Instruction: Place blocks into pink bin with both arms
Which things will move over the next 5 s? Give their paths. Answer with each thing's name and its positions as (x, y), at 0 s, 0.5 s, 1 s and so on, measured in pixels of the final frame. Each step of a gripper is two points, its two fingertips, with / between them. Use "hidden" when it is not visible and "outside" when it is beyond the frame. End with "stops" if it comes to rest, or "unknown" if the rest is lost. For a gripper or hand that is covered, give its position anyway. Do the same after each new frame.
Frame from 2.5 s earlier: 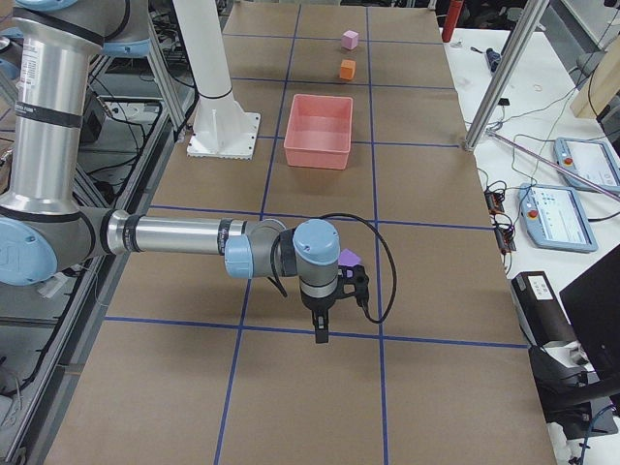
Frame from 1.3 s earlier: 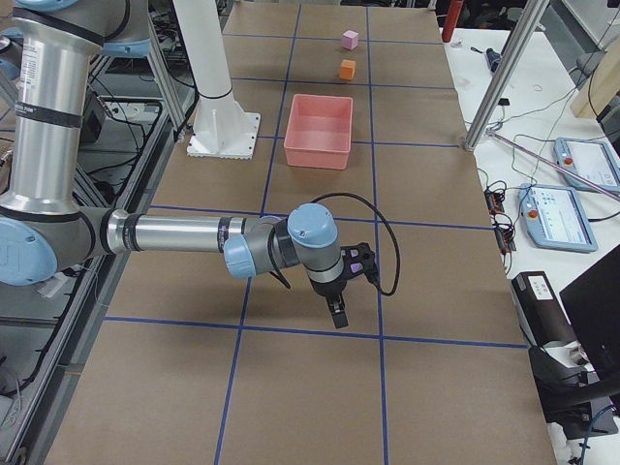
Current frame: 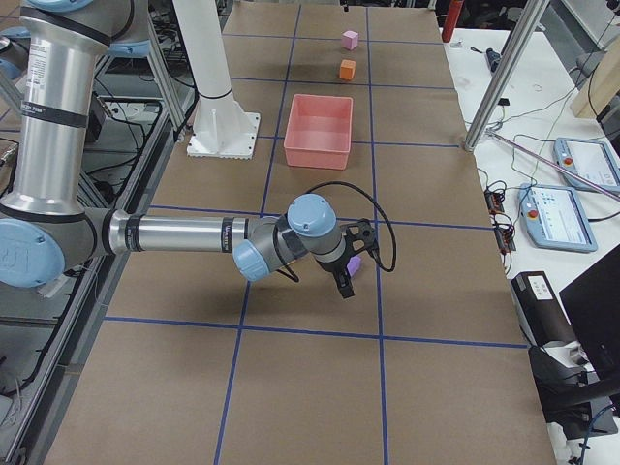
pink cube: (350, 40) (350, 40) (350, 40) (350, 40) (350, 40) (351, 40) (352, 40) (351, 45) (347, 62) (343, 78) (336, 96)
robot's left gripper: (354, 4)/(346, 11) (346, 23)/(338, 30) (344, 31)/(336, 37) (346, 30)/(338, 37) (350, 33)/(343, 40) (353, 32)/(346, 40) (352, 35)/(348, 40) (355, 34)/(351, 37) (358, 33)/(355, 36) (356, 58)/(353, 60) (337, 90)/(335, 93)
robot's right gripper: (340, 261)/(349, 291) (339, 257)/(348, 287) (338, 257)/(348, 287) (338, 257)/(348, 287) (339, 257)/(348, 287) (339, 258)/(348, 288) (339, 258)/(348, 288) (339, 257)/(349, 287) (346, 244)/(352, 274) (356, 233)/(361, 263) (359, 230)/(366, 259)

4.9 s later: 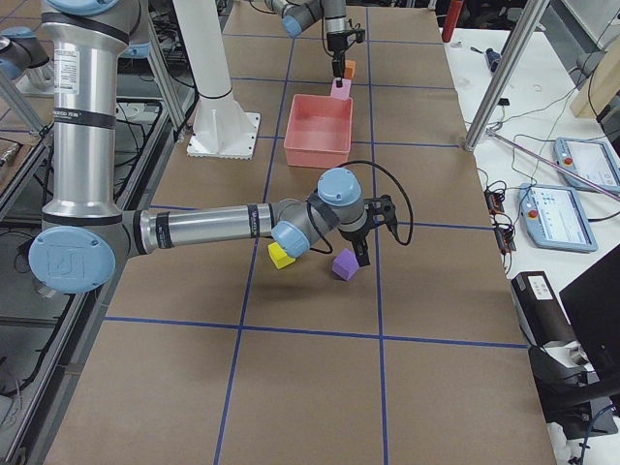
pink cube: (340, 90) (323, 117) (311, 136) stops
purple cube: (346, 264) (346, 264) (346, 265) (347, 265) (349, 259) (353, 250) (342, 205) (330, 159) (320, 124) (319, 139) (318, 146)
robot's left gripper: (343, 83)/(340, 87) (330, 94)/(325, 101) (330, 94)/(325, 101) (330, 94)/(325, 101) (330, 94)/(325, 101) (339, 77)/(330, 85) (348, 54)/(337, 63) (349, 46)/(340, 55) (353, 44)/(345, 54) (352, 46)/(347, 56) (355, 54)/(352, 63)
robot's right gripper: (359, 231)/(365, 260) (357, 225)/(369, 251) (344, 242)/(365, 260) (332, 253)/(352, 270) (333, 260)/(349, 275) (346, 236)/(354, 250) (346, 184)/(349, 200) (333, 139)/(333, 153) (317, 117)/(315, 128) (321, 110)/(318, 127) (338, 111)/(340, 129)

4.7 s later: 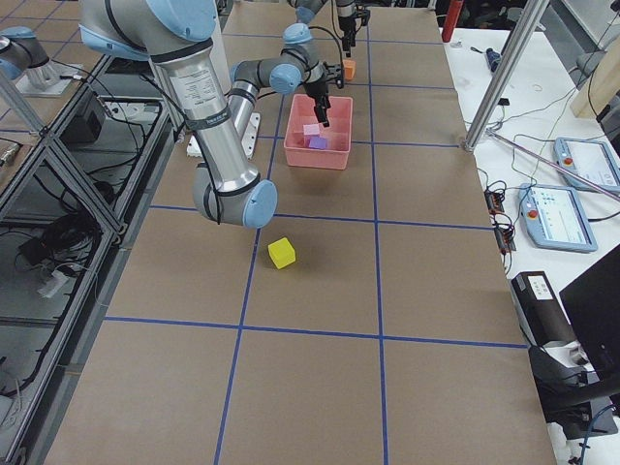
orange cube: (347, 70) (347, 70) (347, 70) (347, 70) (342, 69) (337, 69) (328, 77) (316, 95) (315, 108) (314, 120) (314, 120)
robot's left gripper: (353, 49)/(349, 59) (355, 60)/(351, 69) (351, 65)/(347, 75) (350, 67)/(345, 76) (350, 67)/(346, 73) (348, 58)/(345, 64) (329, 77)/(327, 82) (320, 91)/(318, 97) stops
robot's right gripper: (332, 110)/(332, 127) (340, 115)/(343, 132) (341, 121)/(345, 139) (342, 126)/(347, 143) (349, 138)/(357, 155) (349, 164)/(362, 183) (332, 201)/(347, 221) (318, 221)/(332, 243) (304, 220)/(315, 242) (291, 228)/(301, 250) (284, 232)/(293, 254)

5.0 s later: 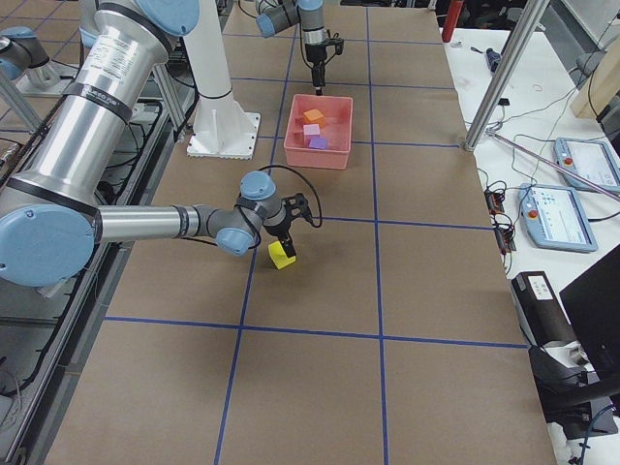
yellow cube: (282, 253) (283, 250) (285, 247) (291, 233) (305, 201) (324, 158) (330, 141) (332, 136) (334, 130) stops
robot's left gripper: (322, 87)/(319, 96) (323, 87)/(320, 96) (327, 84)/(323, 93) (352, 56)/(343, 65) (365, 29)/(354, 38) (369, 9)/(360, 19) (367, 5)/(360, 15) (363, 5)/(356, 14) (360, 6)/(353, 16) (354, 7)/(349, 16) outside/(343, 8)
robot's right gripper: (284, 232)/(293, 254) (280, 236)/(289, 258) (282, 245)/(288, 261) (290, 230)/(295, 244) (304, 196)/(309, 210) (325, 155)/(327, 169) (330, 121)/(331, 133) (331, 107)/(331, 119) (337, 99)/(337, 115) (358, 119)/(360, 135) (378, 152)/(385, 170)

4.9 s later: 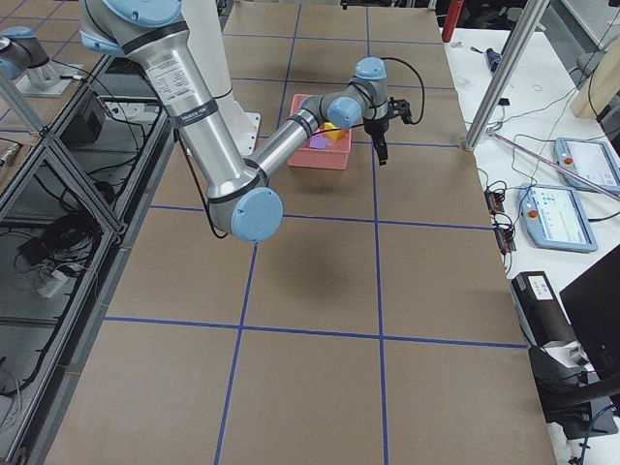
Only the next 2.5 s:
robot's left gripper: (348, 2)/(344, 10) outside outside outside stops
robot's right gripper: (374, 144)/(379, 161) (388, 180)/(397, 201) (387, 219)/(395, 244) (354, 271)/(361, 301) (339, 286)/(344, 318) (334, 290)/(338, 322)

